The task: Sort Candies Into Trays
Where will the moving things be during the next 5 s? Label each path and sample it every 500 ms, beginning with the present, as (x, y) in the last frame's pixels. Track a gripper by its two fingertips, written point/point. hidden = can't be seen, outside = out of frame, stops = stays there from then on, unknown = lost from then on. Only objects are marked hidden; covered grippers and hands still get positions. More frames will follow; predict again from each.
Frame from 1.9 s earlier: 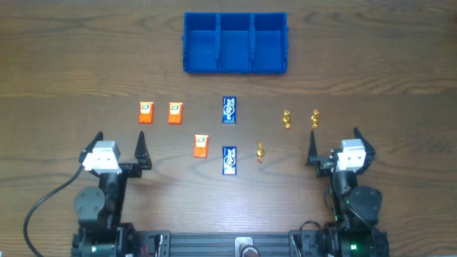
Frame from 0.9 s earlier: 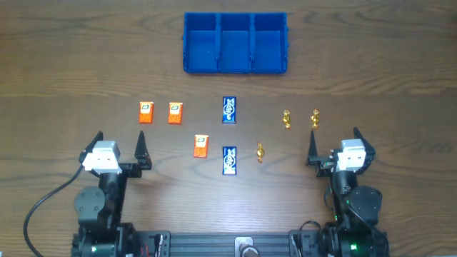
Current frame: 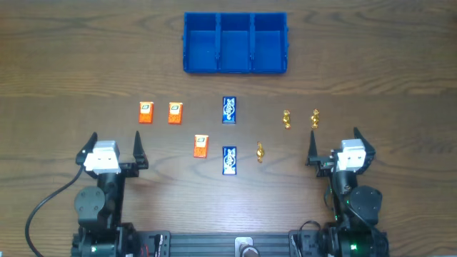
left gripper: (96, 132)/(137, 131) (92, 122)/(134, 120) (89, 109)/(130, 108) (120, 105)/(149, 105) (131, 114)/(159, 115) (135, 113)/(159, 114) (136, 110)/(156, 112) (137, 108)/(152, 109) (155, 85)/(169, 86) (177, 58)/(191, 59) (195, 36)/(210, 37)

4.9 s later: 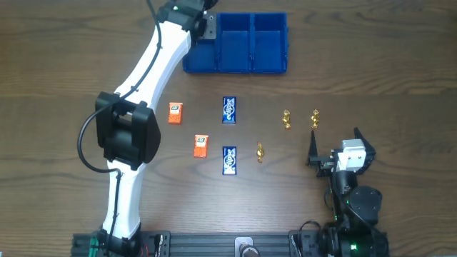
orange Tic Tac box: (175, 113) (175, 113) (175, 113) (175, 113) hidden hidden hidden hidden hidden (204, 55) hidden
left gripper: (195, 36)/(209, 36) (193, 37)/(214, 38) (187, 52)/(213, 53) (170, 112)/(197, 113) (167, 116)/(191, 116) (168, 116)/(185, 116) (170, 111)/(184, 112) (181, 63)/(195, 64) (190, 34)/(208, 35) (194, 37)/(217, 38) (206, 61)/(234, 64)

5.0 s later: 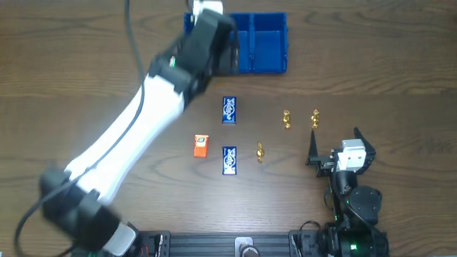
orange Tic Tac box: (201, 146) (201, 146) hidden hidden hidden hidden hidden (200, 62) stops
left gripper: (206, 61)/(234, 64) (192, 138)/(218, 141) (191, 147)/(215, 150) (193, 147)/(211, 149) (194, 146)/(208, 148) (190, 56)/(205, 58) (196, 44)/(210, 46) (191, 43)/(216, 45) (61, 0)/(118, 0) (49, 91)/(97, 81) (90, 123)/(133, 119)

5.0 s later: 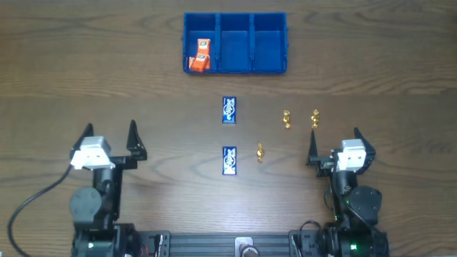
left gripper: (90, 123)/(133, 119) (101, 131)/(141, 129) stops
right gripper: (312, 130)/(356, 127) (312, 130)/(356, 127) (312, 130)/(356, 127) (312, 130)/(356, 127) (306, 123)/(348, 120) (278, 109)/(318, 102) (244, 130)/(283, 125) (213, 149)/(251, 145) (210, 149)/(247, 146) (209, 152)/(243, 149) (216, 152)/(241, 150)

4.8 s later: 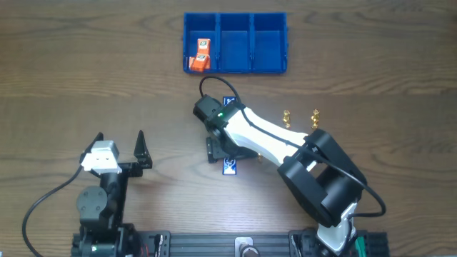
blue Eclipse gum pack: (229, 160) (229, 160) (230, 161) (230, 127) (230, 106) hidden hidden hidden hidden hidden (233, 47)
right gripper: (212, 152)/(242, 150) (221, 153)/(239, 151) (223, 153)/(238, 152) (222, 120)/(238, 119) (226, 74)/(242, 73) (230, 37)/(247, 36) (227, 41)/(245, 40) (221, 40)/(250, 39) (216, 40)/(253, 38) (208, 86)/(244, 84) (210, 109)/(243, 108)

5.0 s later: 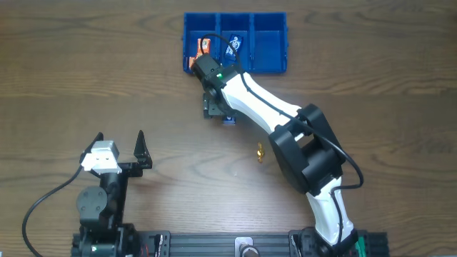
blue Eclipse gum pack: (229, 110) (230, 110) (230, 106) hidden hidden hidden hidden hidden hidden (242, 55) (242, 55)
right gripper: (210, 109)/(243, 108) (219, 108)/(239, 107) (222, 104)/(237, 104) (227, 70)/(243, 69) (232, 41)/(248, 39) (229, 45)/(245, 44) (225, 46)/(246, 45) (226, 59)/(254, 57) (235, 94)/(261, 92) (243, 130)/(269, 127) (248, 146)/(271, 143)

